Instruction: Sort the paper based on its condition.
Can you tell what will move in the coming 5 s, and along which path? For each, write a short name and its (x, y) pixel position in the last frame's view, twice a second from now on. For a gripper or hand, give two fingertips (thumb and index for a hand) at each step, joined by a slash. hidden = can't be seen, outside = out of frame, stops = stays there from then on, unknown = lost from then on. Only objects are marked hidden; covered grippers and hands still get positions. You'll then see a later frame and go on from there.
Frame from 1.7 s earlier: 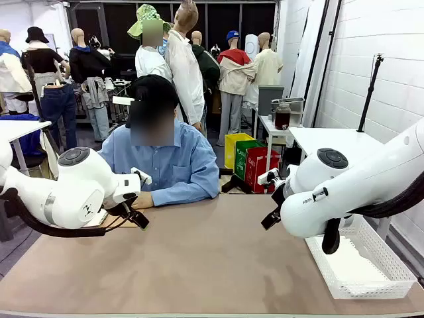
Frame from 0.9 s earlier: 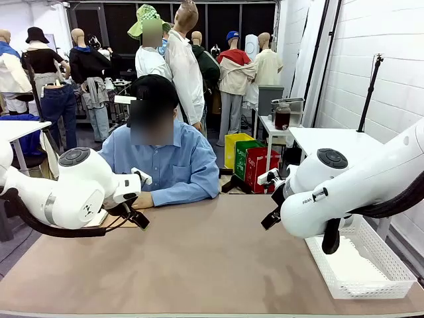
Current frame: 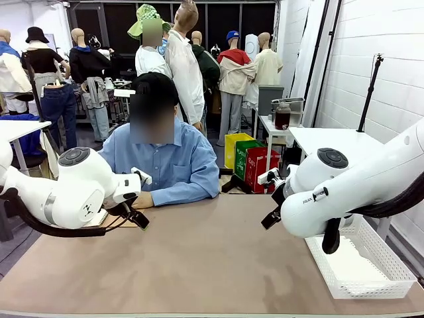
hand on the right: (119, 201)/(110, 209) (115, 202)/(106, 211) (111, 203)/(102, 214) (109, 206)/(99, 218) stops
robot's left gripper: (146, 228)/(128, 216) (141, 217)/(122, 207) (129, 199)/(109, 189) (116, 182)/(95, 172) (114, 179)/(92, 169) stops
robot's right gripper: (283, 214)/(265, 227) (287, 202)/(268, 214) (290, 182)/(270, 192) (295, 168)/(275, 178) stops

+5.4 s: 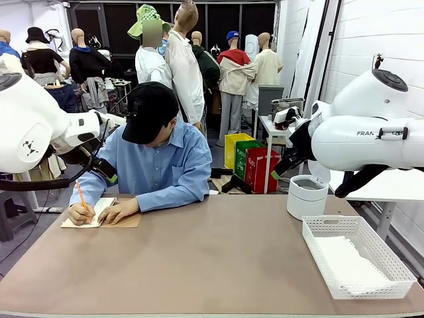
orange pencil: (83, 202) (83, 202) (78, 205) (78, 204) (78, 204) (77, 204) (77, 204) (77, 204) (76, 205) stops
hand on the left: (91, 214)/(89, 217) (91, 214)/(89, 217) (87, 215)/(85, 218) (87, 214)/(85, 218) (87, 214)/(84, 217) (85, 214)/(83, 217) (85, 214)/(83, 217) (86, 214)/(83, 217) (84, 214)/(81, 217) stops

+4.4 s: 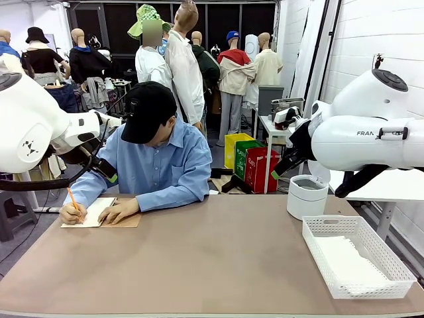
orange pencil: (76, 205) (73, 206) (71, 206) (69, 206) (69, 206) (68, 206) stops
hand on the left: (83, 214)/(80, 217) (81, 214)/(79, 218) (79, 214)/(77, 218) (78, 214)/(76, 218) (78, 215)/(76, 219) (77, 214)/(75, 219) (77, 214)/(75, 219) (75, 214)/(73, 219) stops

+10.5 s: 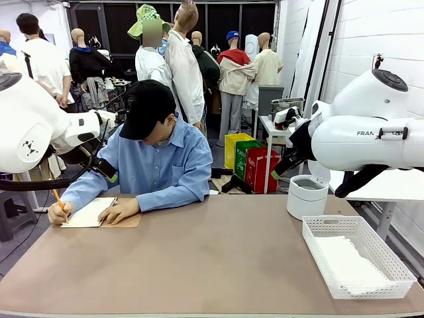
orange pencil: (61, 206) (61, 206) (61, 206) (66, 205) (91, 203) (127, 210) (156, 215) stops
white notebook page: (89, 212) (89, 212) (89, 212) (89, 212) (89, 212) (89, 212) (89, 212) (90, 211) (91, 210) (94, 207) (98, 203)
hand on the left: (68, 213)/(66, 217) (67, 213)/(65, 217) (67, 213)/(64, 217) (70, 211)/(67, 217) (82, 207)/(77, 215) (90, 213)/(83, 220) (96, 218)/(89, 223) (97, 216)/(92, 222) (99, 214)/(95, 221) (105, 210)/(101, 218) (112, 206)/(107, 214)
hand on the right: (109, 208)/(98, 221) (109, 208)/(98, 221) (109, 208)/(98, 221) (110, 205)/(99, 218) (117, 194)/(107, 210) (138, 204)/(135, 213) (150, 211)/(153, 216) (133, 210)/(131, 221) (117, 209)/(108, 225) (114, 210)/(104, 226) (114, 211)/(103, 225)

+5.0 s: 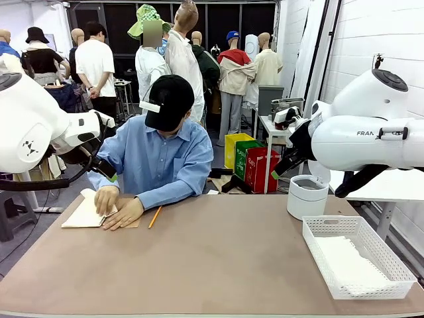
white notebook page: (98, 203) (108, 194) (119, 184) (131, 174) (128, 176) (126, 182) (128, 181) (134, 180) (139, 180) (144, 184) hidden
hand on the left: (112, 206)/(107, 214) (128, 193)/(124, 199) (140, 177)/(137, 184) (137, 160)/(136, 166) (120, 164)/(119, 171) (116, 173)/(115, 180) (121, 170)/(121, 177) (137, 175)/(131, 180) (139, 175)/(140, 185) (138, 172)/(142, 179) (139, 168)/(144, 177)
hand on the right: (114, 211)/(103, 225) (114, 211)/(103, 225) (113, 211)/(103, 225) (113, 211)/(103, 225) (113, 211)/(103, 225) (119, 202)/(110, 215) (134, 180)/(128, 188) (148, 174)/(135, 184) (142, 174)/(139, 180) (139, 171)/(133, 176) (140, 163)/(137, 169)

